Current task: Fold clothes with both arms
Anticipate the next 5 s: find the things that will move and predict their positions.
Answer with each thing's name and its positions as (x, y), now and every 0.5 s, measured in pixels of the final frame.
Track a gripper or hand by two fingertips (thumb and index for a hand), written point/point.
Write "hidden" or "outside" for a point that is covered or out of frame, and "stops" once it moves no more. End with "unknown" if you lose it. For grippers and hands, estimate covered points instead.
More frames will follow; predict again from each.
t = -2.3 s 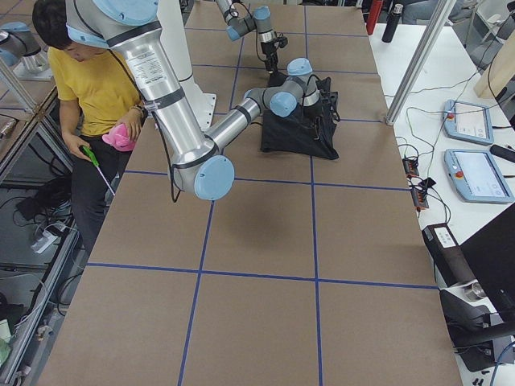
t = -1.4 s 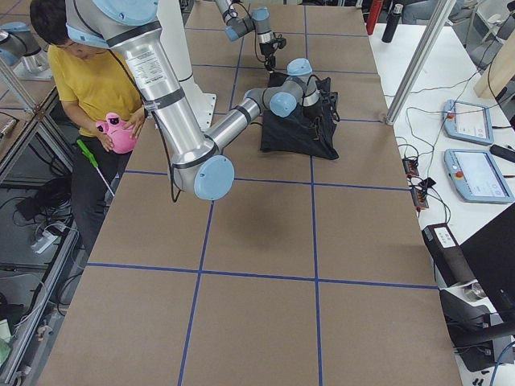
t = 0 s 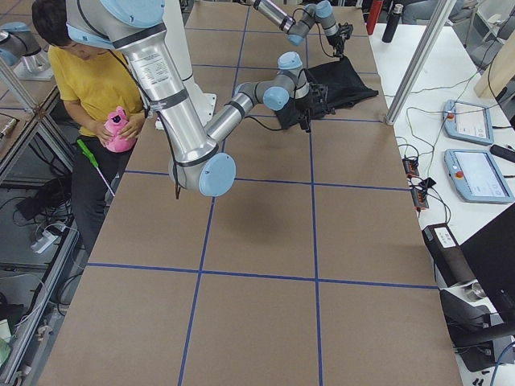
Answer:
black garment: (323, 90) (324, 92) (325, 92) (325, 92) (325, 92) (325, 92) (325, 92) (325, 92) (324, 92) (311, 98) (305, 101)
hand on the left: (111, 133)/(109, 140) (109, 127)/(108, 134) (107, 125)/(106, 131) (104, 128)/(103, 134) (105, 127)/(102, 135) (106, 125)/(101, 135) (106, 125)/(102, 138) (102, 128)/(108, 146) stops
hand on the right: (121, 131)/(123, 138) (123, 132)/(125, 139) (123, 131)/(125, 138) (120, 128)/(124, 135) (120, 124)/(126, 134) (119, 121)/(127, 134) (118, 118)/(129, 135) stops
robot's left gripper: (342, 62)/(342, 62) (354, 56)/(352, 61) (346, 48)/(340, 56) (342, 47)/(336, 56) stops
robot's right gripper: (311, 117)/(308, 132) (309, 115)/(306, 130) (320, 100)/(315, 115) (321, 99)/(316, 113) (317, 104)/(312, 117) (317, 108)/(313, 119) (316, 109)/(312, 119) (314, 110)/(312, 116) (312, 109)/(312, 109) (294, 108)/(294, 108) (279, 115)/(279, 115)

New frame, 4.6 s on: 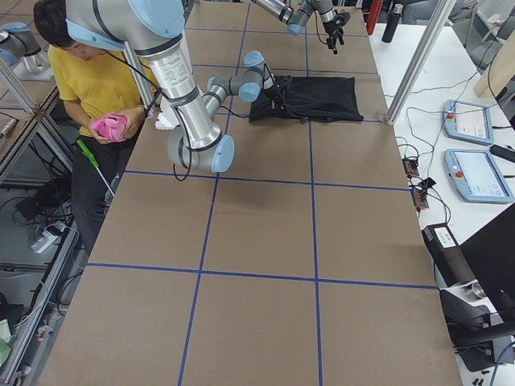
pink plush toy: (112, 127) (114, 129) (117, 130) (115, 130) (114, 130) (115, 130) (115, 131) (112, 130) (104, 129) (102, 123) (103, 116)
hand on the left: (97, 128)/(109, 142) (103, 130)/(111, 140) (109, 133)/(113, 139) (110, 132)/(113, 138) (110, 131)/(113, 137) (108, 129)/(109, 135) (105, 129)/(105, 136) (98, 126)/(98, 137) (88, 120)/(88, 133) (83, 114)/(85, 127) (83, 109)/(87, 121)
hand on the right: (117, 113)/(123, 138) (119, 116)/(118, 136) (121, 119)/(113, 135) (119, 118)/(114, 135) (117, 118)/(114, 135) (116, 119)/(110, 132) (116, 120)/(111, 131) (116, 119)/(115, 134) (114, 116)/(117, 139) (116, 114)/(115, 137) (120, 113)/(111, 129)
robot's right gripper: (286, 109)/(286, 110) (279, 116)/(279, 117) (283, 115)/(283, 117) (291, 101)/(287, 114) (305, 98)/(302, 109) (309, 107)/(307, 115) (309, 109)/(307, 116) (308, 111)/(308, 112) (309, 110)/(309, 110) (309, 119)/(309, 119) (306, 120)/(307, 125)

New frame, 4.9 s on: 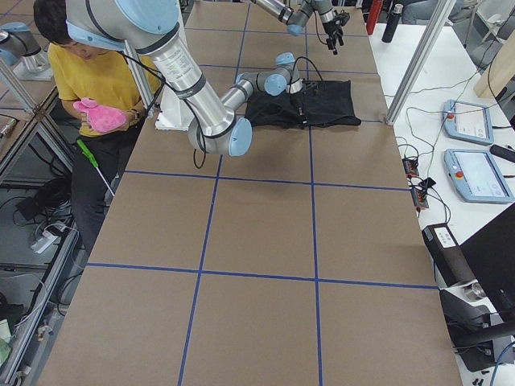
pink plush toy: (103, 117) (100, 114) (98, 111) (99, 114) (100, 116) (100, 117) (99, 117) (99, 116) (98, 115) (97, 114) (112, 129)
hand on the left: (83, 109)/(87, 121) (83, 110)/(86, 120) (84, 110)/(85, 120) (84, 109)/(85, 121) (84, 108)/(86, 122) (84, 109)/(86, 122) (85, 109)/(85, 121) (85, 110)/(85, 121) (84, 111)/(87, 123) (84, 111)/(89, 125) (101, 121)/(102, 133)
hand on the right: (121, 113)/(111, 130) (118, 113)/(109, 125) (116, 112)/(106, 120) (114, 111)/(109, 122) (112, 110)/(111, 124) (113, 109)/(111, 122) (115, 108)/(112, 118) (116, 108)/(112, 116) (114, 107)/(111, 117) (112, 106)/(109, 118) (119, 115)/(119, 126)
robot's left gripper: (341, 48)/(335, 56) (341, 48)/(335, 57) (341, 48)/(335, 57) (341, 48)/(335, 57) (341, 48)/(335, 57) (341, 48)/(335, 56) (340, 49)/(335, 56) (308, 63)/(305, 66) (267, 76)/(265, 77) (252, 82)/(251, 84) (249, 85)/(248, 87)
robot's right gripper: (306, 122)/(306, 126) (301, 108)/(300, 118) (291, 109)/(289, 116) (286, 114)/(285, 116) (289, 114)/(289, 114) (283, 127)/(283, 127) (286, 116)/(285, 123) (277, 104)/(273, 118) (270, 102)/(265, 117) stops

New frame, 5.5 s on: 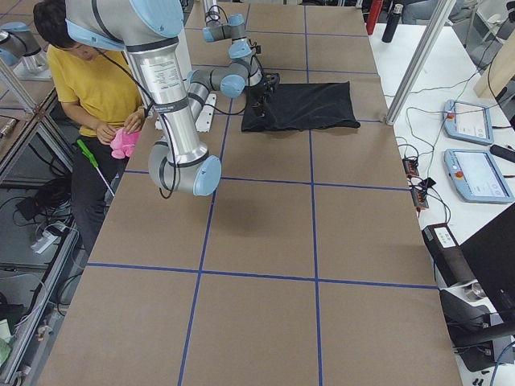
hand on the left: (117, 130)/(115, 140) (118, 136)/(115, 146) (119, 141)/(115, 151) (115, 137)/(113, 150) (114, 136)/(112, 150) (115, 139)/(113, 152) (116, 144)/(115, 156) (113, 139)/(112, 153) (112, 139)/(112, 152) (110, 139)/(112, 151) (107, 137)/(112, 150)
hand on the right: (126, 123)/(127, 133) (129, 129)/(129, 138) (131, 135)/(130, 142) (130, 129)/(128, 133) (132, 127)/(132, 134) (134, 129)/(135, 138) (136, 132)/(135, 142) (136, 127)/(135, 137) (134, 126)/(135, 135) (133, 125)/(135, 134) (129, 122)/(132, 131)
robot's right gripper: (269, 104)/(265, 118) (269, 104)/(265, 119) (270, 103)/(263, 118) (271, 103)/(261, 116) (270, 108)/(260, 119) (266, 111)/(256, 122) (265, 115)/(256, 125) (265, 116)/(256, 125) (265, 116)/(258, 124) (264, 118)/(261, 122) (265, 115)/(264, 116)

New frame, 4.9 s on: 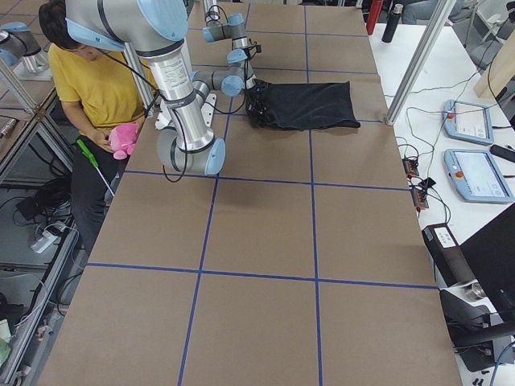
black garment: (300, 106) (295, 104) (286, 102) (270, 100) (276, 101) (282, 102) (286, 104) (289, 106) (292, 108) (294, 109) (296, 110)
pink plush toy: (124, 139) (116, 133) (110, 128) (108, 125) (102, 117) (100, 112) (100, 109) (100, 109) (101, 109) (103, 110) (106, 112)
hand on the left: (109, 138)/(113, 150) (98, 132)/(108, 146) (90, 128)/(104, 143) (89, 129)/(102, 143) (95, 125)/(100, 135) (96, 118)/(95, 128) (97, 114)/(95, 125) (98, 113)/(97, 124) (98, 112)/(99, 122) (99, 110)/(100, 120) (99, 109)/(101, 118)
hand on the right: (132, 124)/(135, 133) (118, 114)/(115, 121) (112, 109)/(108, 116) (121, 113)/(127, 126) (114, 109)/(121, 123) (116, 108)/(118, 121) (116, 107)/(117, 121) (114, 107)/(117, 121) (113, 105)/(116, 119) (111, 103)/(112, 115) (109, 102)/(108, 111)
robot's left gripper: (249, 88)/(249, 88) (248, 85)/(248, 85) (241, 72)/(241, 72) (232, 58)/(232, 58) (241, 59)/(240, 59) (264, 66)/(264, 66) (284, 65)/(284, 66) (299, 76)/(299, 76) (304, 84)/(304, 84) (308, 88)/(308, 88) (309, 86)/(309, 89)
robot's right gripper: (264, 116)/(264, 117) (264, 112)/(263, 112) (248, 104)/(247, 105) (235, 94)/(234, 95) (249, 91)/(248, 92) (268, 91)/(267, 92) (287, 96)/(286, 97) (296, 103)/(296, 103) (305, 107)/(304, 107) (312, 111)/(311, 112) (317, 109)/(314, 113)

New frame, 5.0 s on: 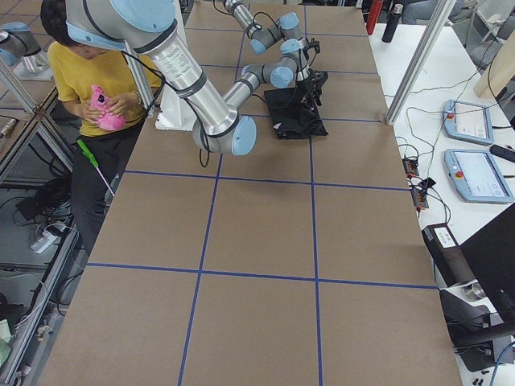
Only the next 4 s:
pink plush toy: (106, 112) (105, 112) (103, 113) (101, 113) (100, 108) (100, 104) stops
robot's left gripper: (309, 85)/(309, 88) (313, 69)/(309, 75) (314, 64)/(310, 70) (314, 63)/(310, 70) (314, 62)/(309, 69) (312, 61)/(308, 67) (306, 55)/(302, 62) (303, 32)/(297, 41) (302, 6)/(298, 16)
robot's right gripper: (318, 108)/(315, 113) (313, 93)/(305, 106) (296, 98)/(291, 105) (299, 105)/(299, 105) (320, 106)/(320, 106) (340, 113)/(340, 113) (338, 106)/(336, 110) (328, 113)/(324, 126) (314, 142)/(314, 159)

